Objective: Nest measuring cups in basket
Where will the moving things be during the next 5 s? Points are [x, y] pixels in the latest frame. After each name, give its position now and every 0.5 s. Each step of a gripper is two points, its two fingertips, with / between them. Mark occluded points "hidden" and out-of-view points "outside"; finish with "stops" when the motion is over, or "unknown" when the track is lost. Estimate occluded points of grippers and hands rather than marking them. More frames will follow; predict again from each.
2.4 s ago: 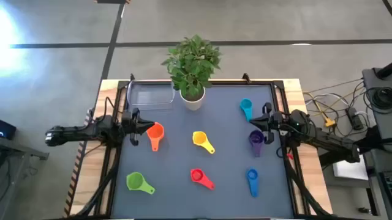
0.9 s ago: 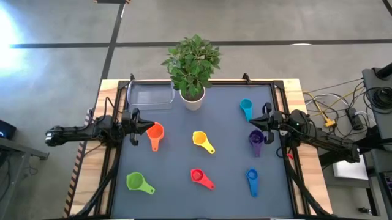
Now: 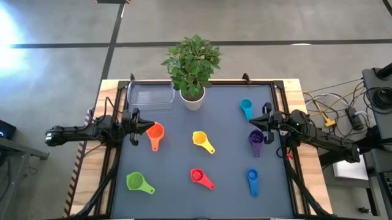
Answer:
green measuring cup: [139, 183] [139, 183] [139, 183] [139, 183] [139, 183] [139, 183] [139, 183] [139, 183] [141, 181] [148, 170] [154, 147]
robot's left gripper: [155, 123]/[155, 123] [154, 121]/[154, 121] [153, 122]/[153, 122] [153, 125]/[153, 125] [152, 135]/[152, 135] [148, 156]/[148, 157] [141, 164]/[146, 171] [130, 167]/[136, 174] [133, 170]/[135, 175] [146, 161]/[146, 161] [153, 127]/[153, 127]

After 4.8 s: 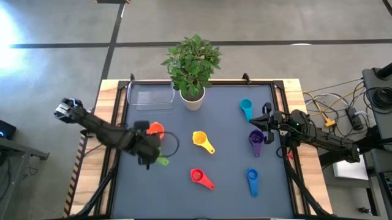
green measuring cup: [155, 155] [153, 135] [154, 131] [156, 132] stops
robot's left gripper: [152, 140]/[152, 140] [152, 118]/[152, 118] [155, 122]/[155, 122] [159, 119]/[157, 122] [159, 113]/[159, 119] [173, 112]/[174, 117] [171, 117]/[172, 122] [177, 120]/[178, 124] [174, 120]/[174, 124] stops
robot's right gripper: [247, 122]/[247, 122] [247, 122]/[247, 122] [247, 122]/[247, 122] [247, 122]/[247, 122] [247, 122]/[247, 122] [247, 122]/[247, 122] [248, 122]/[248, 122] [249, 120]/[249, 120] [252, 115]/[252, 115] [255, 125]/[255, 125] [256, 131]/[259, 129]

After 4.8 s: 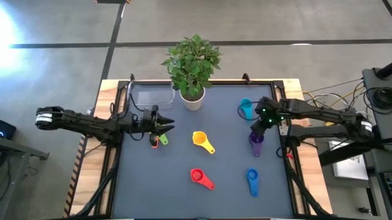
purple measuring cup: [257, 141] [257, 141] [256, 141] [237, 129] [211, 127] [196, 123] [185, 117] [183, 116] [183, 116] [173, 119] [162, 123]
robot's left gripper: [175, 122]/[175, 126] [175, 122]/[175, 126] [175, 122]/[175, 126] [175, 122]/[175, 126] [171, 121]/[171, 125] [172, 123]/[173, 126] [174, 125]/[175, 128] [176, 120]/[180, 125] [181, 125]/[181, 125] [172, 127]/[172, 127] [160, 135]/[160, 135]
robot's right gripper: [255, 128]/[255, 128] [256, 133]/[261, 129] [258, 132]/[260, 130] [245, 122]/[245, 122] [213, 117]/[213, 117] [195, 111]/[195, 111] [189, 107]/[189, 107] [188, 107]/[188, 107] [188, 107]/[188, 107] [195, 109]/[197, 104] [202, 111]/[205, 105]

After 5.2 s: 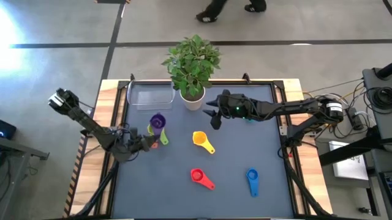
yellow measuring cup: [203, 141] [203, 141] [203, 141] [203, 141] [203, 141] [203, 141] [202, 140] [201, 138] [199, 135] [194, 131] [189, 127]
robot's left gripper: [160, 136]/[160, 136] [159, 138]/[159, 138] [159, 142]/[161, 142] [158, 146]/[159, 147] [156, 140]/[158, 143] [156, 129]/[160, 134] [158, 131]/[163, 137] [158, 131]/[162, 137] [158, 130]/[162, 135] [157, 121]/[164, 126] [161, 121]/[169, 125]
robot's right gripper: [203, 110]/[206, 104] [204, 111]/[206, 105] [204, 112]/[206, 106] [204, 112]/[207, 106] [205, 116]/[207, 109] [207, 127]/[209, 121] [202, 133]/[203, 128] [198, 134]/[199, 132] [189, 126]/[189, 126] [185, 117]/[185, 117] [185, 115]/[185, 115]

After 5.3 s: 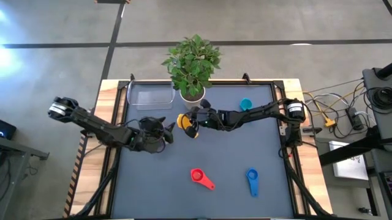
yellow measuring cup: [186, 124] [188, 124] [189, 126] [190, 128] [190, 130] [189, 131] [183, 133] [169, 133] [157, 134] stops
robot's left gripper: [166, 118]/[175, 122] [176, 116]/[184, 121] [179, 120]/[181, 121] [178, 123]/[181, 124] [175, 123]/[182, 128] [177, 125]/[181, 129] [177, 126]/[177, 126] [163, 125]/[163, 125] [149, 125]/[149, 125] stops
robot's right gripper: [185, 115]/[185, 115] [185, 115]/[185, 115] [186, 117]/[186, 117] [185, 120]/[185, 120] [185, 123]/[185, 123] [183, 124]/[183, 124] [183, 125]/[183, 123] [193, 125]/[194, 117] [209, 118]/[210, 110] [218, 108]/[221, 102] [222, 101]/[226, 95]

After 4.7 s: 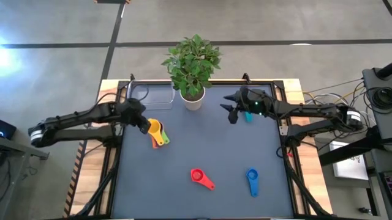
teal measuring cup: [247, 108] [247, 108] [247, 108] [247, 108] [247, 108] [247, 108] [243, 108] [231, 110] [215, 116] [205, 119] [197, 120]
robot's left gripper: [149, 122]/[149, 122] [150, 121]/[152, 123] [151, 112]/[156, 116] [165, 114]/[166, 119] [169, 115]/[170, 120] [170, 116]/[171, 121] [171, 117]/[171, 122] [172, 119]/[173, 124] [183, 121]/[185, 126] [191, 113]/[196, 120] [190, 111]/[195, 116]
robot's right gripper: [220, 104]/[223, 98] [223, 102]/[227, 96] [230, 103]/[234, 98] [240, 104]/[245, 100] [244, 101]/[250, 98] [245, 102]/[251, 100] [247, 100]/[247, 100] [231, 102]/[231, 102] [217, 108]/[217, 108] [207, 110]/[207, 110] [199, 114]/[199, 114]

